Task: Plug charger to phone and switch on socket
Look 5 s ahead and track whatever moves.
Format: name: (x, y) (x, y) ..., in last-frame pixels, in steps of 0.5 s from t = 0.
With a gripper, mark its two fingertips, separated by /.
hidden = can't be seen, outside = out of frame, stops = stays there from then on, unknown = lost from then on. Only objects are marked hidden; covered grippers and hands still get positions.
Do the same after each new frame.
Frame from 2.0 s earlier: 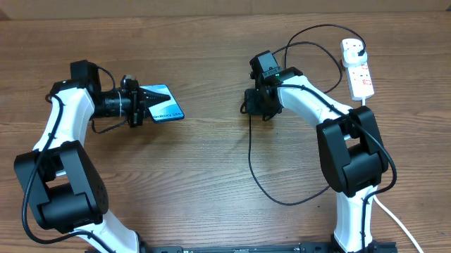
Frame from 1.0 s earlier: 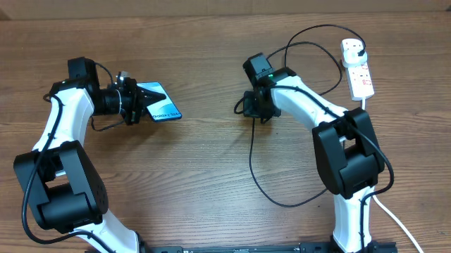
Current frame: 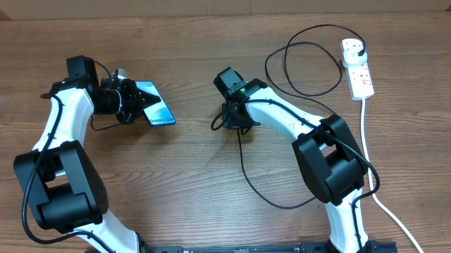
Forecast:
blue-screen Galaxy phone: (155, 103) (155, 99) (155, 77) (156, 44) (160, 36) (165, 33) (165, 32) (161, 31) (161, 30) (163, 30) (165, 30)
black charger cable plug: (237, 117) (229, 115) (204, 105) (189, 101) (181, 94) (174, 87) (172, 80) (175, 76) stops
robot's left gripper: (158, 102)/(158, 101) (158, 96)/(158, 96) (159, 69)/(159, 69) (164, 35)/(164, 35) (164, 25)/(164, 25) (177, 27)/(176, 27) stops
robot's right gripper: (236, 123)/(240, 123) (229, 125)/(229, 125) (204, 115)/(204, 115) (192, 109)/(192, 109) (183, 94)/(183, 94) (176, 92)/(176, 92) (177, 86)/(177, 86) stops

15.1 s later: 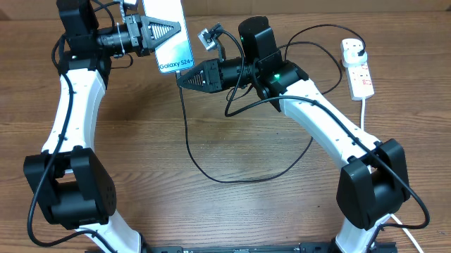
blue-screen Galaxy phone: (168, 34) (168, 35) (175, 39) (176, 44) (190, 88) (187, 103) (188, 112) (192, 112) (197, 115) stops
black charger cable plug: (178, 76) (178, 77) (182, 82) (183, 89) (193, 124) (187, 136) (189, 142) (192, 141) (197, 144) stops
robot's left gripper: (180, 29)/(180, 29) (181, 31)/(181, 31) (185, 36)/(185, 36) (187, 44)/(187, 44) (197, 86)/(198, 86) (192, 103)/(192, 103) (193, 112)/(193, 112) (190, 114)/(195, 112) (188, 116)/(196, 113) (185, 117)/(195, 114) (167, 119)/(179, 116)
robot's right gripper: (181, 81)/(181, 81) (182, 81)/(182, 81) (184, 76)/(189, 75) (196, 72)/(202, 72) (230, 79)/(240, 81) (232, 84)/(244, 85) (234, 86)/(247, 87) stops

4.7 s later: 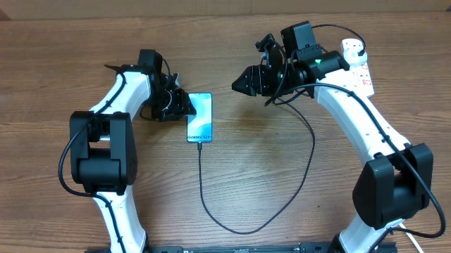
robot's left gripper: (179, 118)/(191, 114) (156, 94)/(171, 91) (112, 80)/(155, 73) (103, 88)/(149, 81) stops
robot's right gripper: (235, 87)/(250, 88) (242, 86)/(258, 88) (298, 63)/(317, 70) (330, 59)/(359, 70) (349, 52)/(382, 65) (370, 58)/(398, 76) (374, 61)/(399, 80) (372, 64)/(397, 83) (369, 68)/(395, 84) stops

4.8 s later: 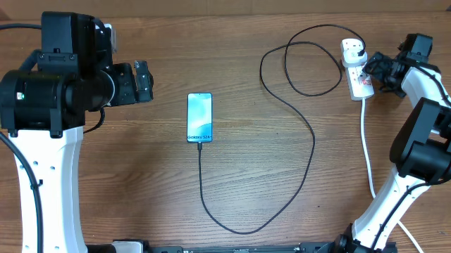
robot's right gripper: (368, 67)/(394, 83) (368, 68)/(393, 84) (367, 68)/(393, 83) (365, 67)/(391, 82) (359, 71)/(387, 85) (369, 49)/(400, 59) (355, 125)/(399, 136) (354, 133)/(399, 141) (347, 107)/(395, 102) (327, 124)/(368, 116) (311, 143)/(347, 133)

